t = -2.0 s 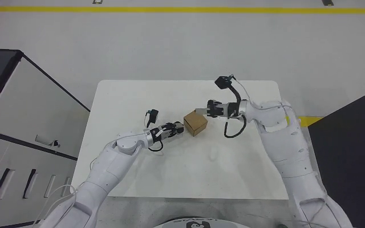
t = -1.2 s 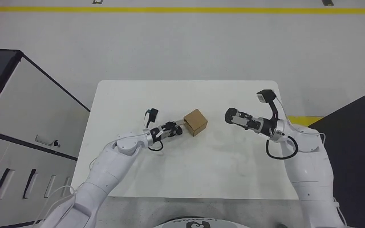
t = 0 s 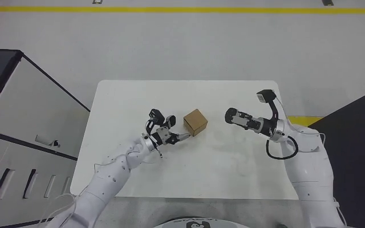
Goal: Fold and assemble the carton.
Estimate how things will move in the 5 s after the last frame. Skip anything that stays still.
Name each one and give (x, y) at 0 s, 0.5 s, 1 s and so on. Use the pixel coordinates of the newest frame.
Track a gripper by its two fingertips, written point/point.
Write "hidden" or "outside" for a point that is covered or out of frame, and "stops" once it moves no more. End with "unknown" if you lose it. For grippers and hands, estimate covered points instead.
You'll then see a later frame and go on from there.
brown cardboard carton: (196, 123) (196, 123) (196, 123) (196, 123) (196, 123) (196, 123) (196, 123) (196, 122) (197, 120) (191, 118) (180, 116)
robot's left gripper: (174, 117)/(190, 136) (179, 117)/(197, 139) (181, 117)/(200, 141) (179, 114)/(199, 135) (178, 114)/(198, 135) (182, 115)/(201, 137) (184, 115)/(202, 136) (185, 115)/(201, 132) (188, 115)/(200, 128) (190, 113)/(201, 129) (171, 107)/(183, 124)

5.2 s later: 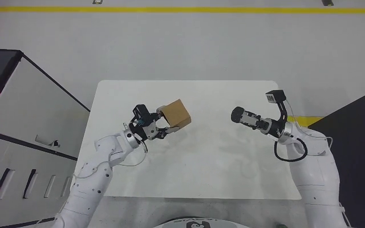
brown cardboard carton: (176, 115) (180, 115) (181, 106) (183, 99) (189, 95) (194, 91) (197, 92) (199, 92) (202, 91) (201, 92) (192, 91)
robot's left gripper: (167, 107)/(179, 127) (169, 109)/(181, 130) (170, 89)/(182, 120) (170, 87)/(182, 119) (183, 68)/(192, 113) (185, 67)/(194, 113) (193, 69)/(199, 118) (190, 65)/(197, 114) (195, 72)/(200, 119) (196, 94)/(196, 114) (176, 68)/(191, 113)
robot's right gripper: (241, 118)/(232, 114) (253, 120)/(241, 115) stops

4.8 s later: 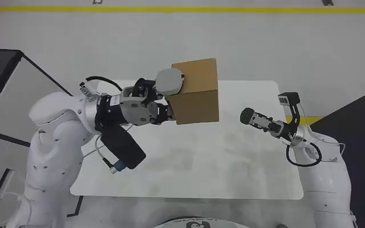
brown cardboard carton: (193, 91) (190, 90) (195, 82) (193, 71) (187, 64) (181, 62) (175, 61) (169, 60) (168, 80) (164, 88) (154, 80)
robot's left gripper: (183, 77)/(193, 113) (177, 66)/(191, 113) (186, 67)/(198, 110) (181, 59)/(195, 95) (175, 56)/(181, 70) (171, 52)/(177, 72) (167, 48)/(178, 88) (163, 49)/(158, 79) (165, 58)/(148, 82) (169, 76)/(139, 103) (164, 70)/(125, 93)

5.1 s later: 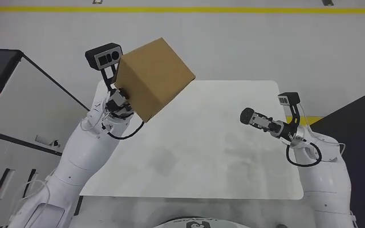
brown cardboard carton: (152, 79) (163, 86) (170, 91) (174, 84) (173, 63) (156, 53) (144, 61) (143, 66) (155, 77) (159, 82) (167, 83)
robot's left gripper: (166, 70)/(126, 93) (174, 76)/(152, 99) (175, 79)/(146, 105) (180, 74)/(157, 93) (183, 75)/(164, 71) (158, 64)/(127, 42) (157, 78)/(122, 52) (156, 79)/(122, 52) (163, 81)/(132, 66) (165, 80)/(140, 80) (172, 73)/(163, 112)

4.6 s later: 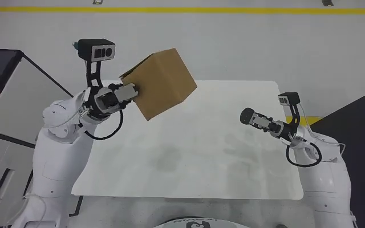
brown cardboard carton: (160, 83) (169, 83) (178, 83) (186, 83) (185, 82) (178, 78) (173, 82) (169, 91) (167, 95) (169, 90) (171, 86)
robot's left gripper: (165, 77)/(139, 88) (173, 72)/(168, 114) (179, 71)/(181, 118) (178, 59)/(185, 104) (181, 61)/(186, 101) (167, 75)/(173, 95) (162, 78)/(175, 96) (160, 104)/(170, 101) (155, 95)/(167, 97) (157, 86)/(168, 102) (164, 75)/(172, 103)

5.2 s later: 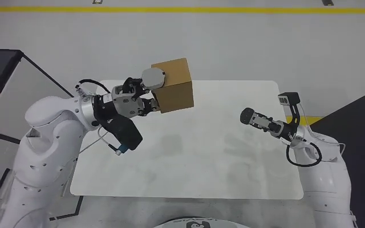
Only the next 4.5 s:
brown cardboard carton: (172, 85) (170, 97) (172, 109) (180, 119) (185, 124) (194, 130) (198, 132) (200, 136) (197, 137) (196, 138)
robot's left gripper: (164, 74)/(172, 103) (162, 85)/(164, 117) (165, 91)/(168, 123) (179, 107)/(178, 134) (182, 111)/(181, 137) (193, 119)/(193, 141) (194, 123)/(196, 144) (195, 125)/(197, 147) (193, 127)/(194, 148) (192, 128)/(193, 148)

